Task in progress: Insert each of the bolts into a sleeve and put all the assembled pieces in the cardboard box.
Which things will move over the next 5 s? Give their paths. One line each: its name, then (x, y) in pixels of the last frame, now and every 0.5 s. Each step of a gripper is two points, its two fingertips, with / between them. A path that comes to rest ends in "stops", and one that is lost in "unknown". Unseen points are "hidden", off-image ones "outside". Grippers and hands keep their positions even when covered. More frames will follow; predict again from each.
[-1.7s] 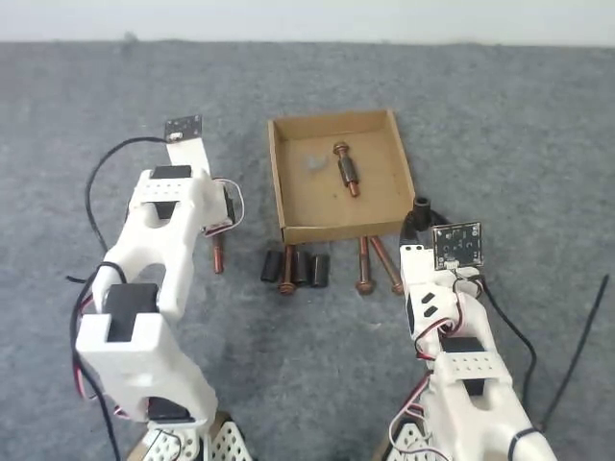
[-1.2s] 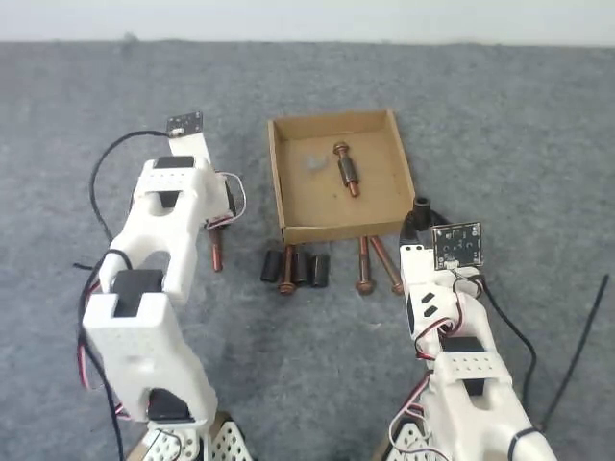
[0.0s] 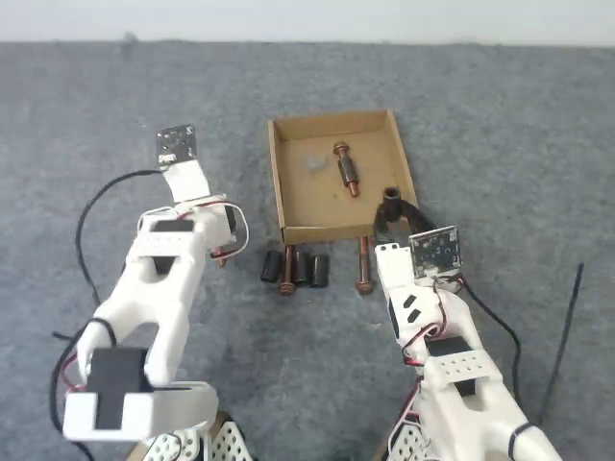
copper bolt: (219, 241) (219, 235) (219, 235) (221, 223) (232, 178) (287, 167) (300, 178) (313, 188) (319, 202) (320, 217) (325, 227)
black sleeve: (392, 204) (355, 189) (347, 190) (341, 217) (338, 218) (325, 227) hidden hidden hidden hidden hidden
left gripper: (210, 223)/(223, 222) (211, 215)/(224, 214) (211, 212)/(223, 211) (210, 196)/(223, 194) (221, 165)/(235, 162) (277, 150)/(296, 152) (290, 162)/(309, 164) (304, 174)/(322, 177) (309, 189)/(326, 192) (309, 205)/(325, 207) (305, 209)/(326, 216)
right gripper: (381, 207)/(403, 204) (345, 193)/(366, 188) (337, 194)/(358, 188) (332, 222)/(352, 215) (329, 223)/(349, 216) (317, 231)/(335, 224) stops

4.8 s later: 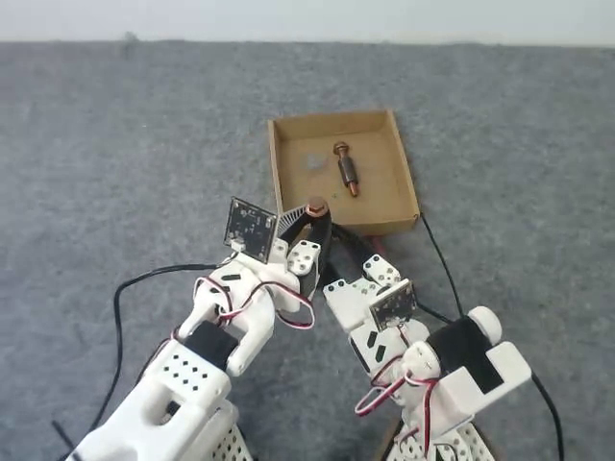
copper bolt: (321, 225) (331, 231) (331, 231) (335, 230) (343, 227) (350, 225) (363, 199) (375, 169) (378, 166) (377, 174) (377, 175)
black sleeve: hidden (329, 229) (329, 228) (333, 226) (341, 223) (349, 219) (361, 194) (372, 162) (373, 156) (373, 167) (373, 168)
left gripper: (308, 213)/(325, 215) (299, 203)/(328, 217) (276, 202)/(309, 210) (250, 210)/(282, 214) (221, 229)/(243, 231) (191, 249)/(204, 249) (179, 257)/(188, 257) stops
right gripper: (315, 233)/(333, 227) (320, 230)/(339, 222) (321, 230)/(339, 222) (324, 229)/(343, 221) (332, 226)/(351, 218) (339, 223)/(359, 215) (352, 199)/(371, 192) (363, 168)/(382, 162) (365, 162)/(384, 155) (359, 176)/(380, 168) (341, 199)/(362, 190)

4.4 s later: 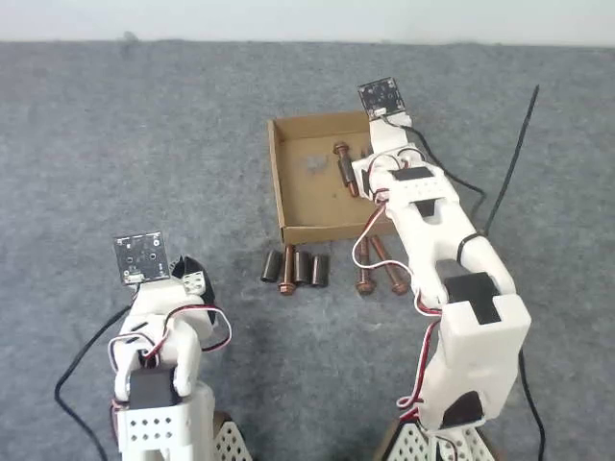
black sleeve: (320, 270) (320, 270) (320, 270) (320, 270) (320, 270) (320, 270) (320, 270) hidden (339, 271) (382, 270) (417, 268)
left gripper: (178, 258)/(186, 257) (178, 258)/(186, 257) (178, 258)/(186, 257) (178, 258)/(186, 257) (178, 258)/(186, 257) (178, 258)/(186, 257) (178, 258)/(186, 257) (178, 258)/(186, 257) (180, 257)/(189, 256) (186, 252)/(194, 251) (188, 246)/(198, 245)
right gripper: (363, 171)/(383, 163) (344, 194)/(365, 186) (325, 217)/(347, 208) (309, 242)/(331, 232) (303, 264)/(325, 253) (304, 269)/(327, 258) (308, 271)/(330, 261) (311, 272)/(332, 264) (330, 271)/(349, 264) (373, 267)/(393, 262) (407, 263)/(427, 261)

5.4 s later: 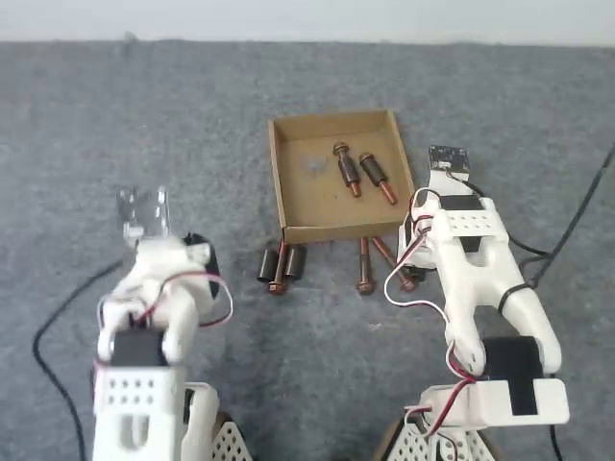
copper bolt: (281, 268) (281, 268) hidden hidden hidden hidden hidden hidden hidden (184, 273) (183, 274)
black sleeve: (268, 265) (268, 265) hidden hidden hidden hidden hidden hidden hidden (251, 262) (251, 262)
left gripper: (181, 237)/(192, 235) (259, 259)/(274, 264) (267, 269)/(288, 275) (268, 271)/(288, 277) (268, 273)/(288, 279) (267, 275)/(286, 280) (266, 274)/(282, 280) (265, 274)/(278, 280) (219, 273)/(229, 283) (163, 273)/(170, 286) (140, 270)/(158, 275)

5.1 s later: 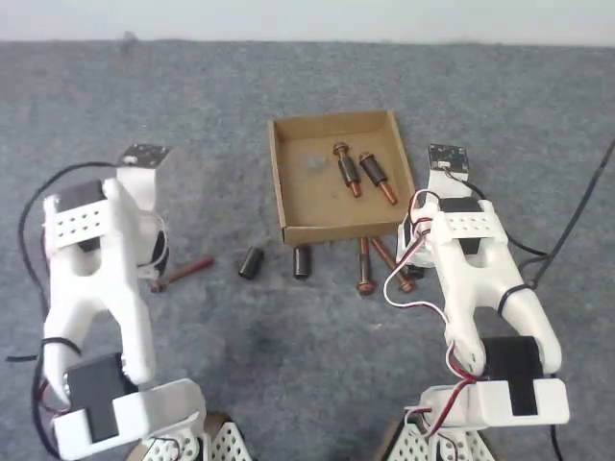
copper bolt: (183, 274) (184, 272) (185, 267) (181, 257) (180, 255) (180, 258) (182, 262) (188, 257) (196, 250) stops
left gripper: (135, 269)/(156, 273) (148, 276)/(168, 277) (156, 277)/(176, 275) (150, 256)/(167, 250) (149, 247)/(165, 238) (145, 261)/(158, 249) (156, 257)/(167, 246) (172, 245)/(185, 239) (190, 230)/(205, 229) (195, 229)/(210, 231) (197, 231)/(210, 233)

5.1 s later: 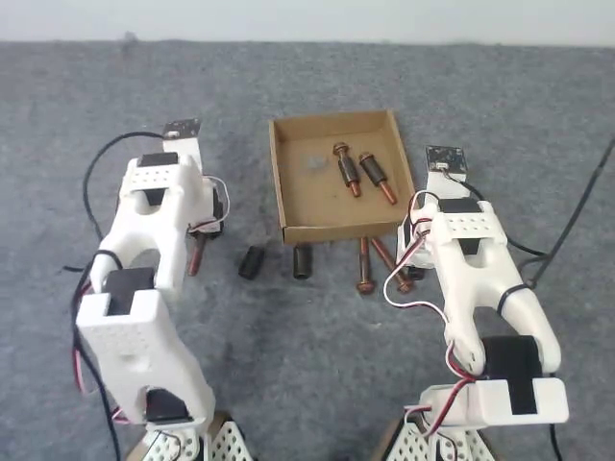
black sleeve: (416, 265) (416, 265) (419, 258) hidden hidden (327, 164) (328, 174) (330, 191) (332, 207) (327, 215) (321, 222)
copper bolt: (198, 251) (201, 245) (208, 241) (208, 241) (208, 241) (208, 241) (209, 224) (212, 195) (214, 166) (241, 170) (269, 174)
left gripper: (197, 231)/(210, 233) (196, 227)/(209, 228) (200, 224)/(212, 224) (200, 224)/(212, 224) (200, 224)/(212, 224) (200, 224)/(212, 224) (201, 208)/(214, 207) (202, 182)/(216, 180) (204, 156)/(218, 153) (231, 159)/(247, 157) (259, 162)/(276, 161)
right gripper: (406, 260)/(427, 258) (406, 260)/(427, 258) (409, 254)/(430, 252) (398, 231)/(418, 228) (370, 204)/(391, 200) (332, 175)/(354, 169) (317, 174)/(340, 167) (320, 191)/(342, 184) (322, 208)/(344, 201) (317, 215)/(338, 208) (312, 222)/(332, 214)

